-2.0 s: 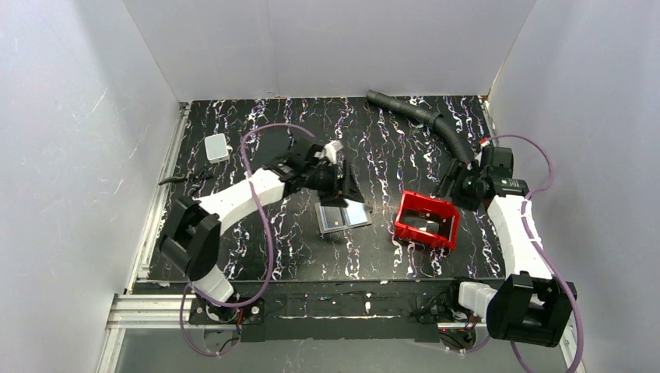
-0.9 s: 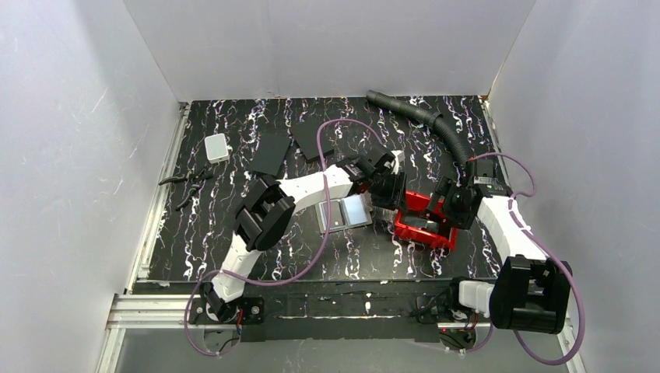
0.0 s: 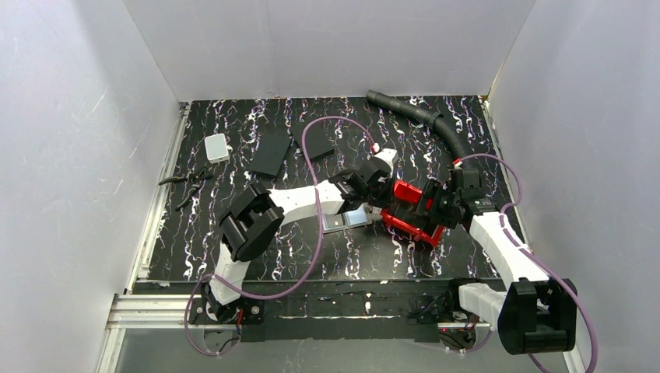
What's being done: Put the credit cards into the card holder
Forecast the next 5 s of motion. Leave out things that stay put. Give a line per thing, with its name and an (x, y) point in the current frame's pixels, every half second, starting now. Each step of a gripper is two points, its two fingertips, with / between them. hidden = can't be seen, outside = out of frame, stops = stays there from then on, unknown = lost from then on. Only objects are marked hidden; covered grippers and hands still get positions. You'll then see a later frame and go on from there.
dark credit card: (408, 213) (405, 208) (403, 205) (402, 204) (401, 203) (404, 209) (415, 208) (428, 195) (406, 173) (364, 145) (352, 123)
robot's left gripper: (392, 199)/(394, 200) (392, 196)/(394, 196) (390, 194)/(392, 195) (390, 194)/(392, 195) (387, 194)/(389, 194) (394, 202)/(396, 203) (393, 202)/(395, 202) (399, 196)/(415, 196) (331, 172)/(350, 160) (328, 157)/(335, 142) (340, 145)/(344, 136)
robot's right gripper: (413, 211)/(431, 219) (403, 209)/(421, 216) (404, 204)/(413, 207) (402, 201)/(413, 206) (403, 197)/(406, 199) (400, 199)/(402, 200) (418, 197)/(418, 197) (440, 183)/(440, 183) (404, 151)/(404, 151) (365, 140)/(365, 140) (365, 123)/(365, 123)

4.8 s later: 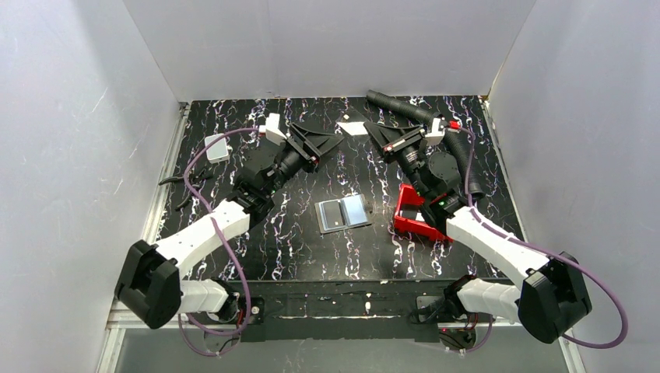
dark credit card: (352, 124) (352, 122) (353, 124) (353, 126) (355, 129) (353, 135) (338, 156) (333, 205) (335, 217) stops
robot's left gripper: (338, 146)/(342, 136) (347, 144)/(351, 135) (350, 136)/(353, 131) (354, 137)/(355, 135) (355, 138)/(357, 136) (356, 137)/(357, 137) (336, 169)/(336, 169) (333, 214)/(334, 213) (338, 216)/(339, 216) stops
robot's right gripper: (366, 123)/(366, 123) (367, 122)/(367, 122) (364, 125)/(364, 125) (366, 126)/(366, 126) (367, 127)/(367, 127) (366, 130)/(366, 130) (368, 141)/(389, 151) (356, 199)/(368, 197) (359, 212)/(366, 211) stops

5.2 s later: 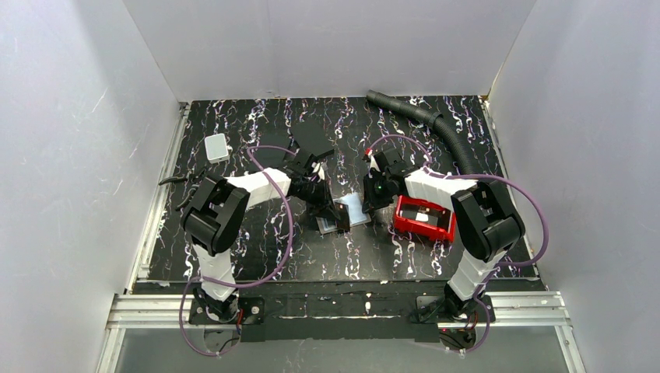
grey folding card holder: (342, 213) (341, 213) (339, 214) (336, 214) (333, 214) (331, 215) (329, 215) (328, 215) (328, 215) (329, 214) (335, 216)
dark credit card: (341, 217) (341, 216) (338, 213) (334, 212) (331, 212) (327, 213) (323, 215) (322, 216) (322, 216) (325, 215) (337, 216)
robot's left gripper: (339, 219)/(340, 219) (340, 218)/(340, 217) (336, 216)/(336, 215) (333, 215)/(333, 215) (329, 215)/(329, 214) (330, 212)/(330, 212) (329, 217)/(333, 213) (323, 215)/(332, 209) (330, 214)/(340, 209) (331, 213)/(342, 208) (324, 209)/(343, 202)
robot's right gripper: (363, 210)/(364, 210) (362, 209)/(362, 209) (360, 208)/(360, 208) (356, 207)/(356, 207) (354, 208)/(354, 208) (353, 209)/(353, 209) (352, 210)/(352, 210) (350, 212)/(350, 212) (350, 212)/(350, 212) (350, 212)/(350, 212) (353, 217)/(357, 217)

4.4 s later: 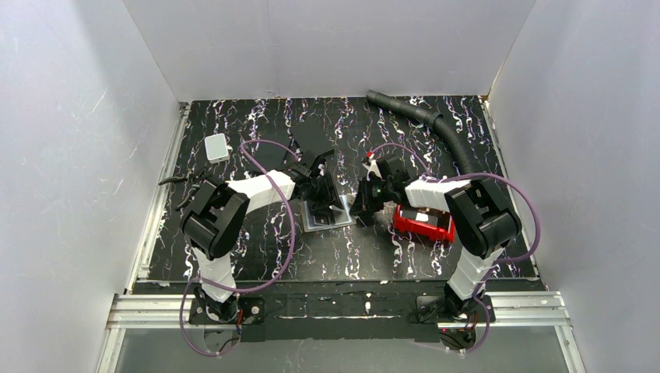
grey folding card holder: (328, 213) (333, 215) (339, 217) (338, 217) (336, 218) (331, 219) (330, 218) (331, 217) (330, 219) (325, 221) (308, 225)
dark credit card: (322, 214) (334, 215) (347, 216) (347, 216) (345, 216) (342, 216) (342, 215) (342, 214) (341, 216) (336, 217) (322, 219)
robot's left gripper: (331, 213)/(343, 208) (325, 206)/(343, 199) (314, 216)/(331, 208) (315, 221)/(329, 214) (334, 212)/(343, 208) (328, 215)/(337, 212) (332, 215)/(341, 211) (331, 214)/(345, 208) (317, 208)/(335, 200) (288, 226)/(307, 217) (271, 221)/(291, 213)
robot's right gripper: (350, 212)/(350, 212) (355, 218)/(361, 218) (358, 212)/(377, 210) (356, 212)/(375, 209) (360, 207)/(362, 207) (360, 207)/(361, 207) (358, 207)/(360, 207) (357, 207)/(359, 207) (362, 209)/(363, 209) (354, 205)/(354, 205) (319, 211)/(319, 211)

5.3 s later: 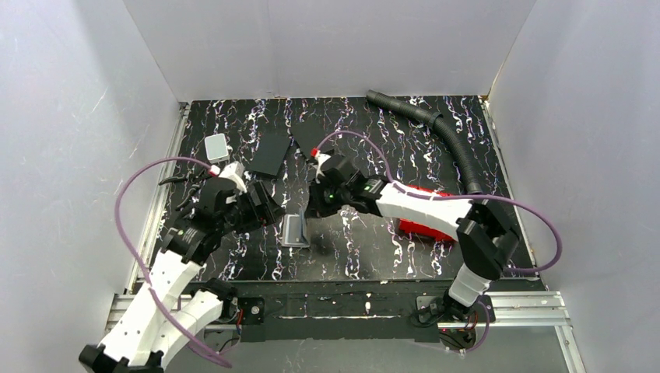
grey folding card holder: (295, 230) (293, 230) (292, 231) (293, 230) (293, 230) (293, 230) (291, 231) (293, 225) (302, 213) (311, 201) (317, 199)
robot's left gripper: (262, 217)/(284, 210) (238, 214)/(262, 206) (251, 230)/(274, 219) (258, 239)/(279, 228) (272, 242)/(289, 231) (271, 242)/(288, 235) (274, 242)/(283, 237) (274, 241)/(282, 237) (273, 241)/(281, 237) (266, 233)/(287, 223) (270, 182)/(291, 171)
robot's right gripper: (306, 215)/(306, 215) (280, 228)/(297, 225) (267, 228)/(284, 225) (268, 225)/(283, 226) (302, 213)/(313, 215) (304, 230)/(316, 232) (297, 231)/(306, 234) (289, 226)/(295, 228) (289, 226)/(290, 226) (294, 217)/(294, 217) (324, 190)/(324, 190)

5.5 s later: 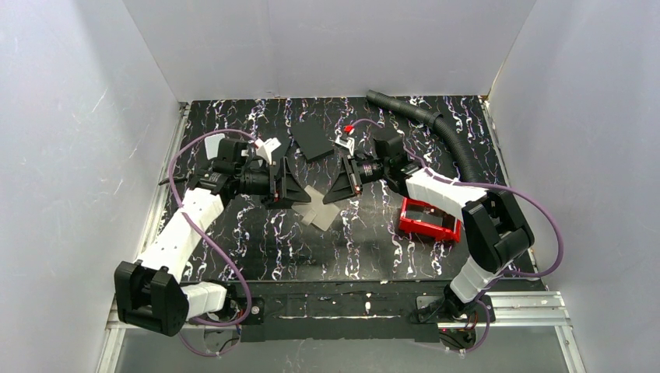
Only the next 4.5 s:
grey folding card holder: (317, 208) (317, 208) (315, 210) (315, 210) (309, 215) (304, 219) (302, 222) (305, 218) (315, 188) (312, 173)
robot's left gripper: (299, 205)/(311, 199) (293, 207)/(308, 202) (302, 203)/(309, 199) (307, 205)/(308, 203) (301, 208)/(303, 205) (293, 220)/(295, 217) (293, 222)/(295, 218) (280, 224)/(297, 195) (286, 196)/(298, 181) (303, 182)/(307, 173)
robot's right gripper: (323, 200)/(323, 200) (323, 199)/(323, 199) (320, 202)/(320, 202) (319, 200)/(319, 200) (326, 204)/(344, 190) (311, 254)/(318, 225) (305, 233)/(311, 221) (316, 223)/(317, 222) (321, 190)/(321, 190) (313, 179)/(313, 179)

